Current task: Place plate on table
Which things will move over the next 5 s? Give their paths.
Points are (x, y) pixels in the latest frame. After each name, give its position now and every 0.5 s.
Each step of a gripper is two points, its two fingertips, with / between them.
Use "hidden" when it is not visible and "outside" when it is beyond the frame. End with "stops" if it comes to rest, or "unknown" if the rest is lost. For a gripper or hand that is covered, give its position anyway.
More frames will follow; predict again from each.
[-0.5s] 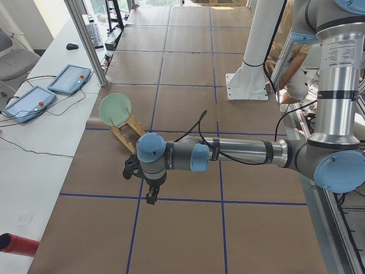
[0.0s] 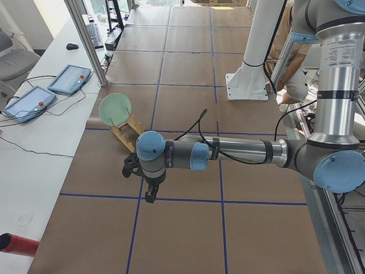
light green plate: (115, 109) (115, 109) (115, 109) (115, 109) (115, 109) (115, 109) (115, 109) (115, 109) (115, 108) (112, 100) (108, 92)
black robot gripper: (149, 202)/(152, 197) (136, 190)/(139, 185) (123, 178)/(127, 174) (118, 155)/(121, 151) (115, 130)/(117, 125) (113, 116)/(115, 112) (114, 111)/(117, 107) (115, 108)/(117, 105) (113, 107)/(115, 105) (111, 96)/(113, 94) (109, 85)/(111, 83)

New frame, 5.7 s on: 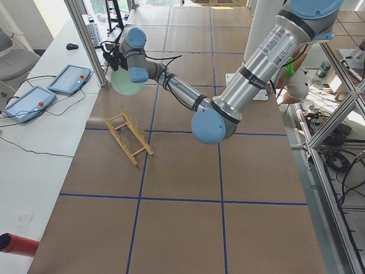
light green plate: (127, 81) (161, 85) (170, 92) (177, 99) (184, 106) stops
black robot gripper: (124, 70)/(126, 68) (155, 74)/(158, 73) (163, 80)/(166, 77) (169, 85)/(172, 81) (174, 90)/(177, 86) (166, 122)/(169, 117) (157, 156)/(160, 151) (148, 189)/(150, 184) (152, 196)/(154, 191) (155, 199)/(157, 194) (158, 201)/(160, 196)

